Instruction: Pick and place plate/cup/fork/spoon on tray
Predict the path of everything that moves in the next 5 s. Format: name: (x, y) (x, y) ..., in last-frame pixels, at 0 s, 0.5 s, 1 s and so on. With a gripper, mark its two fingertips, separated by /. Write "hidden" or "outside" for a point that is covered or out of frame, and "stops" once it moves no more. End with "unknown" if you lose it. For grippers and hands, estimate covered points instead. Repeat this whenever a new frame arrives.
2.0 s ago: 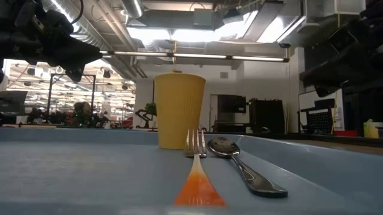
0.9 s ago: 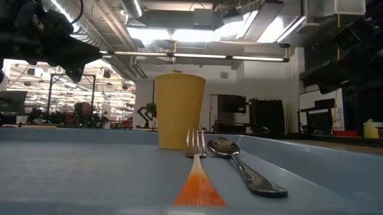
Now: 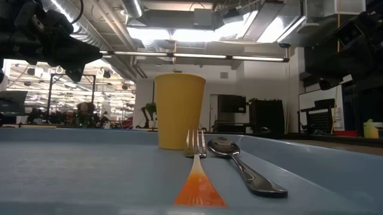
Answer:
robot's left gripper: (101, 56)/(100, 53) (101, 56)/(100, 53) (108, 49)/(107, 45) (111, 37)/(111, 33) (143, 1)/outside (155, 64)/(158, 63) (136, 67)/(139, 66) (144, 76)/(147, 75) (156, 86)/(159, 85) (122, 97)/(126, 97) (119, 121)/(123, 122)

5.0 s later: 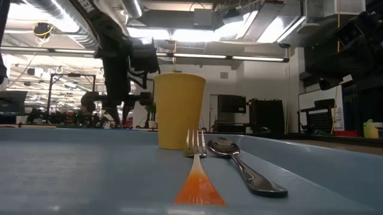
robot's left gripper: (119, 121)/(123, 122) (127, 132)/(131, 132) (164, 122)/(167, 121) (133, 119)/(137, 120) (146, 136)/(150, 136) (184, 131)/(188, 130) (163, 102)/(167, 102) (129, 108)/(133, 108) (129, 117)/(131, 116) (133, 120)/(135, 119) (130, 122)/(135, 119)

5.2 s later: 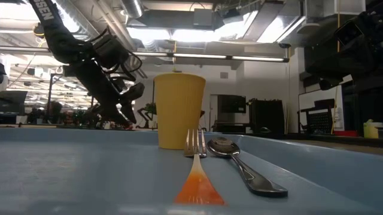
blue plate: hidden hidden hidden (207, 112) (205, 33) (173, 5) (117, 4) hidden (52, 58) (62, 116) (60, 134)
robot's left gripper: (129, 124)/(134, 122) (138, 132)/(144, 130) (149, 135)/(151, 134) (169, 98)/(169, 98) (173, 33)/(173, 33) outside outside outside (46, 27)/(46, 27) (20, 80)/(20, 80) (9, 94)/(10, 91)

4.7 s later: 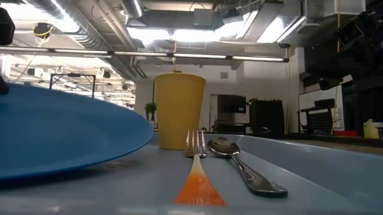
blue plate: (60, 131) (60, 135) (60, 145) stops
robot's left gripper: (13, 90)/(14, 88) (11, 94)/(13, 89) (25, 92)/(28, 86) (86, 7)/(87, 1) (120, 18)/(125, 17) outside outside (100, 2)/outside (103, 47)/(100, 45) (101, 56)/(97, 55) (101, 57)/(98, 56)

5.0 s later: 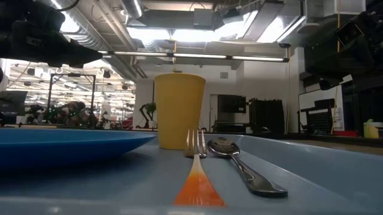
robot's right gripper: (309, 62)/(302, 67) (313, 61)/(305, 66) (313, 43)/(305, 49) (307, 46)/(300, 52) (305, 52)/(299, 58) stops

